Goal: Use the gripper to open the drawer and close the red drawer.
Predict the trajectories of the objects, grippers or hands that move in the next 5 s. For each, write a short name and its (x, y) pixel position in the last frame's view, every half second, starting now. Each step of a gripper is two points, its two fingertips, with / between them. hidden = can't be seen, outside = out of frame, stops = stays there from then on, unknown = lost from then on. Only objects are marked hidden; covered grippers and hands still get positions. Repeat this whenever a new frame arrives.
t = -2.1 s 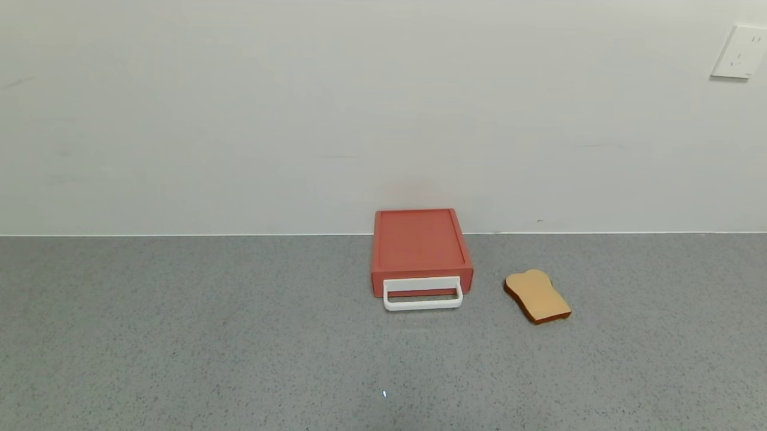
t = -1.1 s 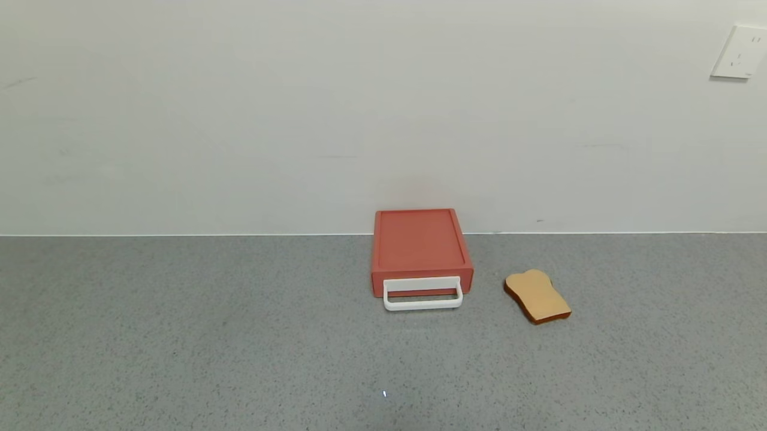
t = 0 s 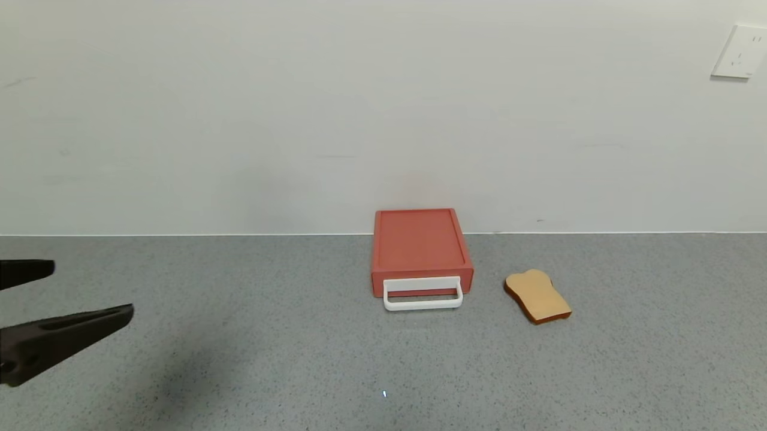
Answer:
robot's left gripper: (74, 273)/(145, 316) (228, 253)/(277, 297) (346, 265)/(388, 309) (415, 279)/(456, 321) (444, 294)/(486, 330) (449, 300)/(491, 332) (455, 294)/(496, 326) (454, 297)/(493, 329) (454, 299)/(492, 333) (454, 303)/(490, 339) (452, 306)/(489, 342)

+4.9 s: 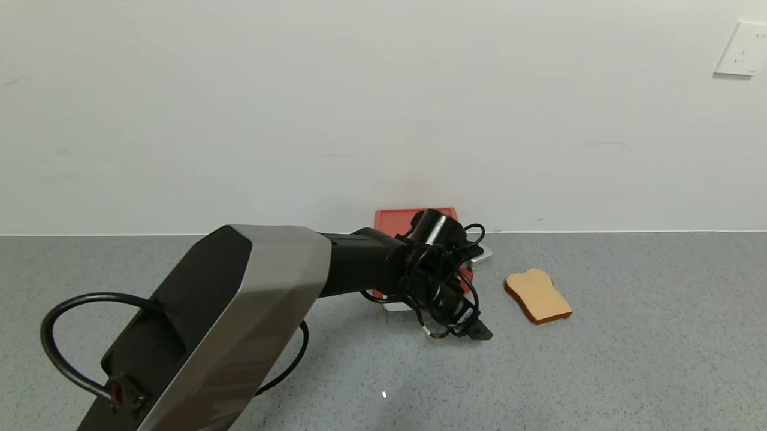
red drawer with white handle: (422, 261) (422, 265) (422, 271) (422, 276) (423, 281) (423, 292) (423, 297) (423, 307) (424, 314) stops
robot's left gripper: (453, 304)/(490, 339) (452, 312)/(488, 347) (449, 321)/(487, 357) (449, 324)/(490, 358) (449, 336)/(493, 371) (448, 349)/(494, 387) (448, 358)/(497, 396) (447, 371)/(499, 411) (447, 377)/(501, 419) stops

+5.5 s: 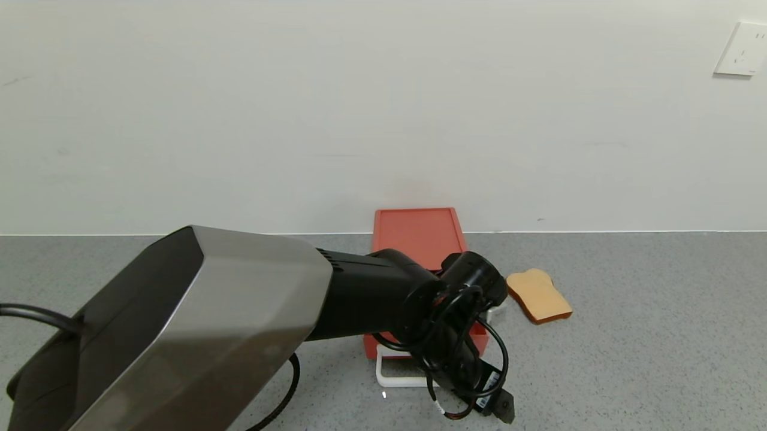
robot's left gripper: (451, 384)/(509, 424) (453, 389)/(512, 428) (455, 394)/outside (455, 387)/(517, 427) (443, 350)/(508, 382) (393, 301)/(453, 318) (340, 280)/(398, 289) (317, 269)/(375, 273) (311, 270)/(370, 272) (319, 280)/(383, 277) (345, 318)/(415, 318)

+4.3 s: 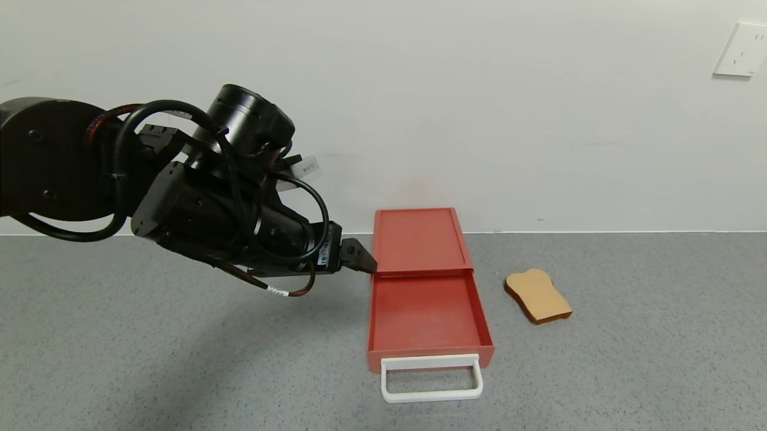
red drawer with white handle: (429, 329) (429, 329) (429, 329) (429, 329) (429, 329) (429, 328) (429, 326) (427, 313) (425, 300) (424, 288) (424, 277)
robot's left gripper: (314, 275)/(375, 272) (338, 304)/(408, 302) (357, 345)/(430, 346) (381, 370)/(454, 375) (397, 375)/(468, 380) (400, 365)/(465, 369) (399, 358)/(463, 361) (399, 342)/(460, 345) (396, 325)/(454, 329) (395, 312)/(451, 316) (396, 298)/(449, 303)

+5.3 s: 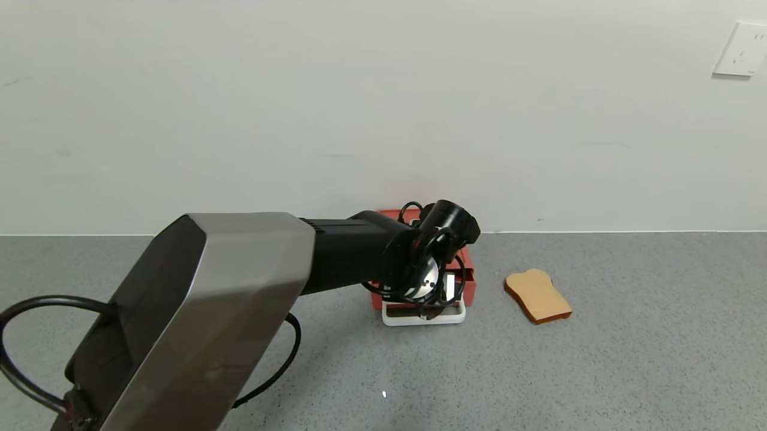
robot's left gripper: (395, 293)/(448, 298) (394, 285)/(445, 290) (394, 278)/(444, 283) (393, 278)/(442, 284) (376, 282)/(432, 291) (325, 262)/(393, 269) (207, 265)/(289, 276) outside/(76, 372) outside outside outside

